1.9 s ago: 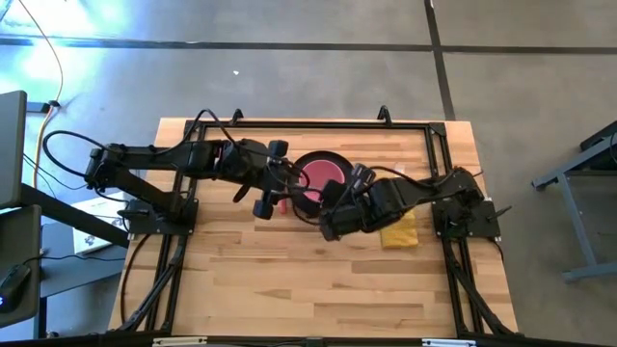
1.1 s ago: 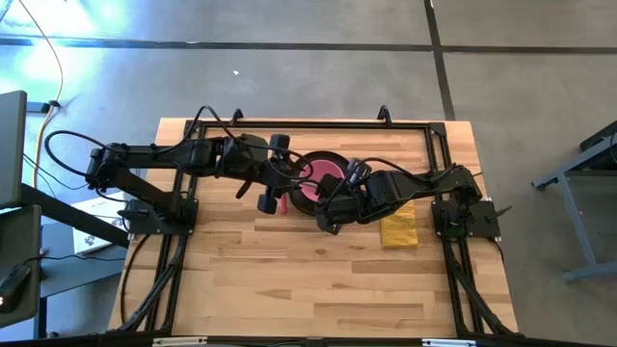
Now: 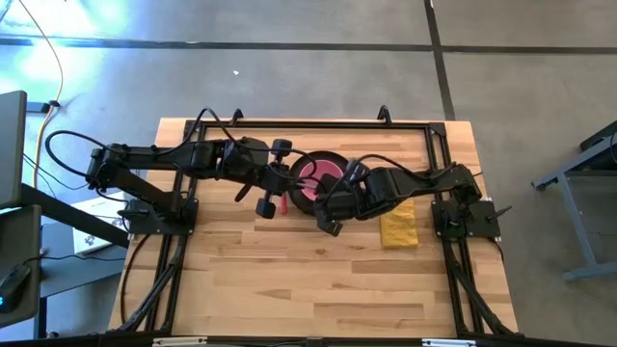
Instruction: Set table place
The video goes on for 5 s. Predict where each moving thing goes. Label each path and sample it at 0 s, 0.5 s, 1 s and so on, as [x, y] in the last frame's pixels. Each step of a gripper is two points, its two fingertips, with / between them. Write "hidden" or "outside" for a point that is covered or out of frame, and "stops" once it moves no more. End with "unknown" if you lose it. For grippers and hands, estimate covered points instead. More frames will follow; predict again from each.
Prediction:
robot's left gripper: [305, 182]/[304, 183] [297, 173]/[297, 174] [298, 174]/[297, 175] [303, 181]/[303, 182] [302, 177]/[302, 178] [304, 174]/[300, 182] [310, 163]/[305, 175] [301, 170]/[297, 182] [270, 171]/[270, 172] [242, 177]/[242, 177] [249, 198]/[249, 198]
robot's right gripper: [330, 197]/[331, 195] [320, 201]/[325, 191] [317, 191]/[322, 179] [341, 178]/[348, 166] [342, 178]/[349, 166] [342, 178]/[349, 166] [342, 178]/[349, 166] [343, 177]/[348, 166] [372, 159]/[372, 159] [379, 181]/[379, 181] [352, 189]/[352, 189]

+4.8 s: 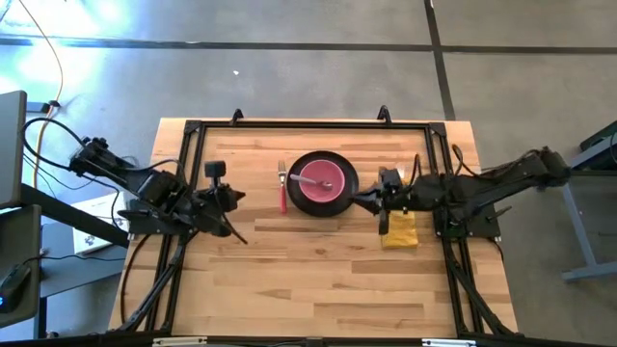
robot's right gripper: [348, 198]/[348, 198] [360, 182]/[360, 182] [365, 187]/[365, 187] [369, 176]/[369, 176] [376, 177]/[376, 177] [391, 183]/[391, 183] [394, 183]/[394, 183] [391, 183]/[391, 183] [390, 188]/[390, 188] stops

